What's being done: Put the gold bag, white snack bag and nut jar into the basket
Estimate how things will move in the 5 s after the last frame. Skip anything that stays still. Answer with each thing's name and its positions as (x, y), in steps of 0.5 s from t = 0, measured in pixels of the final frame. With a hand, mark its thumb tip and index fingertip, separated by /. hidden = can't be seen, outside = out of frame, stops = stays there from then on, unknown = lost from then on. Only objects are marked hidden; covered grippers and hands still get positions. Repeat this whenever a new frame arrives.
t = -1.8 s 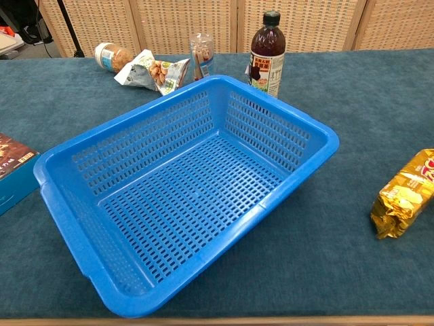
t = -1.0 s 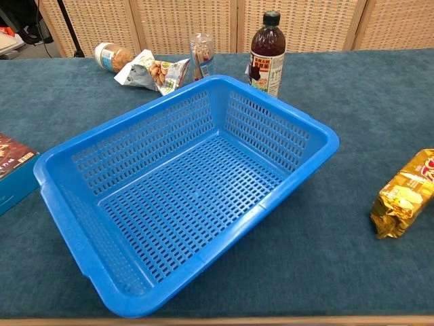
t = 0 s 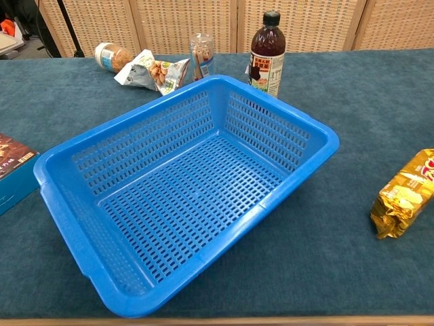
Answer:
gold foil bag: (409, 192) (409, 192) (409, 192) (408, 189) (415, 196) (412, 198) (404, 193) (400, 180) (393, 151) (379, 104) (341, 65)
right robot hand: outside outside (433, 194)/(413, 143) (433, 204)/(395, 157) (433, 218)/(395, 172) (426, 221)/(391, 176) (415, 216)/(383, 173) (406, 197)/(419, 170) (403, 166)/(426, 141) (389, 120)/(412, 92) (351, 79)/(374, 47)

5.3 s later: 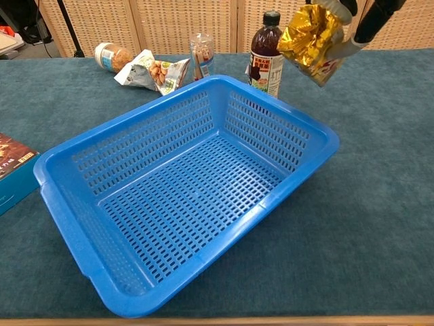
gold foil bag: (314, 43) (226, 176) (172, 192) stops
left robot hand: outside outside outside outside outside outside outside (4, 103)/(0, 58) (56, 114)/(75, 73) (111, 97)/(128, 56) (135, 87)/(153, 46)
right robot hand: (325, 56)/(349, 22) (313, 39)/(316, 2) (343, 62)/(310, 12) (432, 99)/(433, 44) outside outside outside outside outside outside outside

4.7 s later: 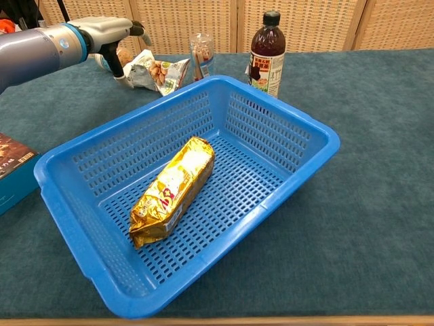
gold foil bag: (172, 192) (172, 192) (172, 192) (172, 192) (172, 192) (172, 192) (172, 192) (171, 192) (165, 193) (161, 193) (161, 193)
white snack bag: (153, 73) (153, 73) (149, 76) (138, 72) (147, 50) (193, 37) (233, 42) (242, 90) (235, 157) stops
left robot hand: (133, 88)/(150, 45) (137, 87)/(155, 46) (138, 97)/(151, 70) (134, 83)/(139, 61) (142, 54)/(143, 34) (186, 40)/(179, 17) (222, 45)/(212, 17) (229, 68)/(226, 37) (211, 96)/(231, 58) (178, 85)/(202, 32) (148, 74)/(161, 21)

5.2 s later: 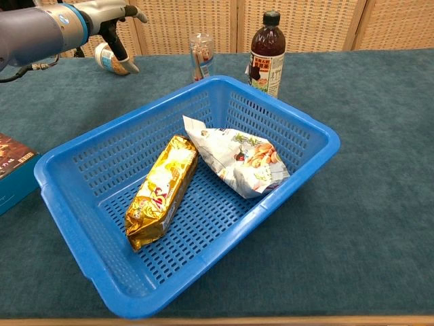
clear jar with blue label: (203, 60) (203, 60) (203, 60) (203, 60) (202, 60) (198, 59) (193, 62) (186, 77) (182, 86) stops
left robot hand: (138, 72)/(146, 22) (163, 85)/(170, 39) (179, 84)/(185, 39) (186, 77)/(194, 30) (185, 86)/(196, 34) (174, 90)/(188, 37) (157, 95)/(180, 45) (105, 90)/(142, 45) (88, 73)/(121, 28) (126, 83)/(138, 37) (169, 91)/(161, 47)

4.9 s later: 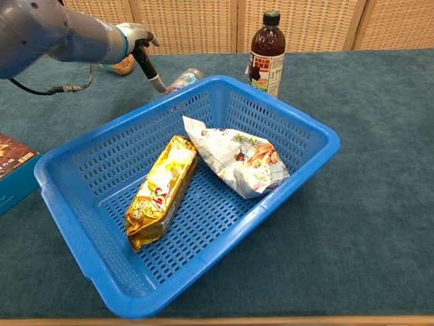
clear jar with blue label: (182, 86) (181, 86) (182, 85) (182, 84) (182, 83) (182, 83) (179, 83) (172, 78) (161, 64) (158, 51) (167, 37)
left robot hand: (165, 92)/(159, 46) (188, 90)/(170, 53) (182, 92)/(161, 60) (188, 92)/(175, 62) (187, 93)/(181, 68) (177, 97)/(173, 77) (166, 101)/(163, 80) (160, 95)/(156, 74) (157, 71)/(149, 48) (158, 53)/(149, 26) (165, 41)/(156, 10)

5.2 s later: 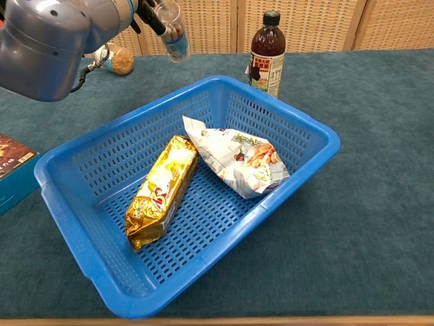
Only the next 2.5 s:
clear jar with blue label: (173, 31) (155, 14) (162, 19) (189, 46) (200, 117) (182, 233)
left robot hand: (170, 35)/(160, 3) (140, 5)/(138, 0) (143, 5)/(149, 0) (170, 34)/(180, 10) (175, 78)/(195, 26) (136, 110)/(170, 31)

